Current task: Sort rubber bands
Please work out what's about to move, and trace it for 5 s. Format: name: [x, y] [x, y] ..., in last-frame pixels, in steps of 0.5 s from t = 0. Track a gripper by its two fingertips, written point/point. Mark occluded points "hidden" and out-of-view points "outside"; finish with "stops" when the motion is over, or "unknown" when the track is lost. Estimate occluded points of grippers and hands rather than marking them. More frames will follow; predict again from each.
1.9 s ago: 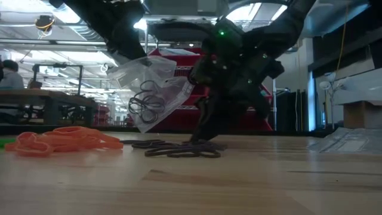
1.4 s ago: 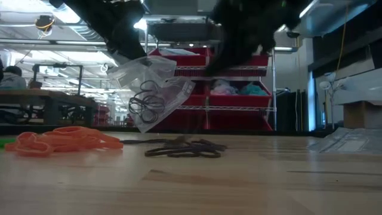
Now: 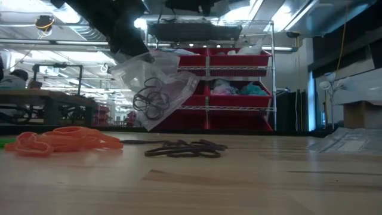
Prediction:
black rubber band: [167, 23] [156, 41] [143, 54] [140, 55] [136, 56] [134, 57] [134, 59] [135, 59] [138, 60] [137, 63] [137, 65]
robot's right gripper: [165, 5]/[165, 5] [161, 20]/[161, 20] [167, 40]/[167, 41] [174, 45]/[180, 49] [166, 28]/[166, 32] [146, 52]/[149, 53] [142, 51]/[143, 51] [149, 37]/[149, 38] [154, 41]/[154, 41] [154, 40]/[156, 43] [143, 56]/[145, 54]

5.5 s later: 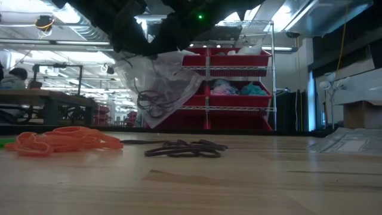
clear plastic zip bag: [157, 85] [162, 66] [169, 63] [171, 75] [163, 84] [157, 85] stops
black rubber band: [138, 67] [147, 55] [157, 59] [161, 74] [153, 85] [143, 85] [140, 83] stops
black rubber band: [143, 142] [143, 142] [143, 142] [143, 142] [143, 142] [143, 142] [144, 142] [149, 142] [159, 103] [164, 47] [158, 51]
robot's right gripper: [144, 54]/[144, 53] [152, 38]/[152, 38] [161, 49]/[161, 49] [166, 54]/[166, 55] [169, 39]/[174, 44] [184, 58]/[182, 63] [161, 127]/[163, 126] [162, 145]/[163, 145] [170, 93]/[170, 93] [171, 14]/[171, 14] [157, 21]/[157, 21]

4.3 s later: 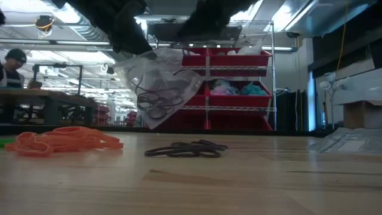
black rubber band: [166, 45] [161, 49] [155, 53] [153, 62] [152, 71] [151, 78] [150, 85] [146, 90] stops
black rubber band: [206, 145] [206, 145] [206, 145] [206, 145] [206, 145] [206, 145] [206, 145] [206, 145] [206, 145] [205, 145] [201, 118]
robot's right gripper: [176, 34]/[176, 34] [160, 10]/[160, 10] [160, 42]/[160, 42] [171, 50]/[171, 50] [177, 60]/[177, 60] [169, 46]/[171, 47] [165, 34]/[170, 38] [187, 54]/[186, 58] [187, 102]/[182, 102] [174, 149]/[170, 147] [175, 135]/[175, 135]

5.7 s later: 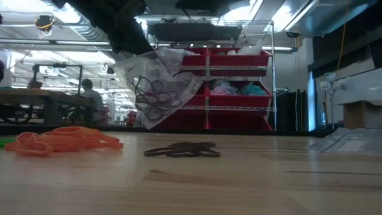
black rubber band: [189, 24] [180, 20] [168, 35] [160, 51] [159, 70] [159, 75] stops
black rubber band: [192, 145] [192, 145] [192, 145] [192, 145] [192, 145] [192, 145] [193, 146] [193, 146] [193, 146] [190, 134] [186, 119]
robot's right gripper: [176, 7]/[176, 7] outside [163, 16]/[163, 16] [162, 31]/[163, 33] [173, 16]/[174, 25] [190, 87]/[182, 90] [178, 142]/[176, 142] [175, 133]/[174, 133] [177, 136]/[176, 137] [176, 154]/[175, 153] [179, 139]/[179, 139]

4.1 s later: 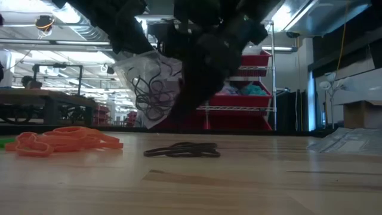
black rubber band: [138, 85] [138, 85] [138, 84] [138, 84] [138, 84] [139, 84] [142, 82] stops
black rubber band: [193, 146] [189, 131] [185, 116] [179, 65] [174, 27] [171, 25] [166, 29] [162, 44] [161, 62] [157, 64] [156, 67]
black rubber band: [168, 152] [165, 149] [162, 146] [163, 83] [165, 35] [164, 36] [163, 42] [167, 55] [167, 63] [153, 64] [149, 65]
robot's right gripper: [170, 123]/[169, 125] [175, 154]/[175, 153] [174, 115]/[174, 115] [173, 30]/[173, 30] [166, 0]/[166, 0] outside outside [160, 28]/[160, 28] [167, 45]/[170, 48] [174, 36]/[177, 41] [195, 55]/[191, 61]

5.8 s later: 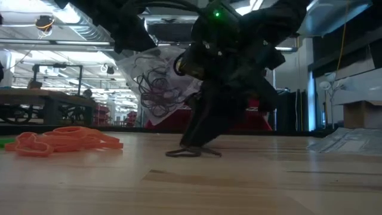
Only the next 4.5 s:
clear plastic zip bag: [159, 82] [159, 82] [159, 82] [158, 83] [158, 84] [158, 84] [159, 82] [161, 80] [162, 78] [166, 79]
black rubber band: [159, 82] [159, 88] [158, 91] [156, 93] [155, 94] [155, 94] [156, 93] [157, 91] [159, 90] [164, 90]
black rubber band: [155, 75] [155, 84] [154, 88] [152, 89] [151, 91] [151, 91] [152, 90] [153, 86] [154, 83] [160, 84]
black rubber band: [149, 68] [151, 81] [150, 87] [149, 88] [147, 89] [147, 90] [148, 89] [148, 84] [149, 80] [155, 81]
black rubber band: [193, 152] [185, 113] [178, 83] [172, 77] [166, 71] [163, 76] [160, 83] [160, 85] [160, 86] [165, 87]
robot's right gripper: [189, 150]/[183, 149] [187, 137]/[187, 137] [173, 6]/[173, 6] [155, 12]/[155, 12] [164, 46]/[164, 46] [176, 55]/[176, 55] [173, 37]/[174, 39] [192, 50]/[191, 52] [180, 55]/[179, 58] [176, 52]/[176, 52]

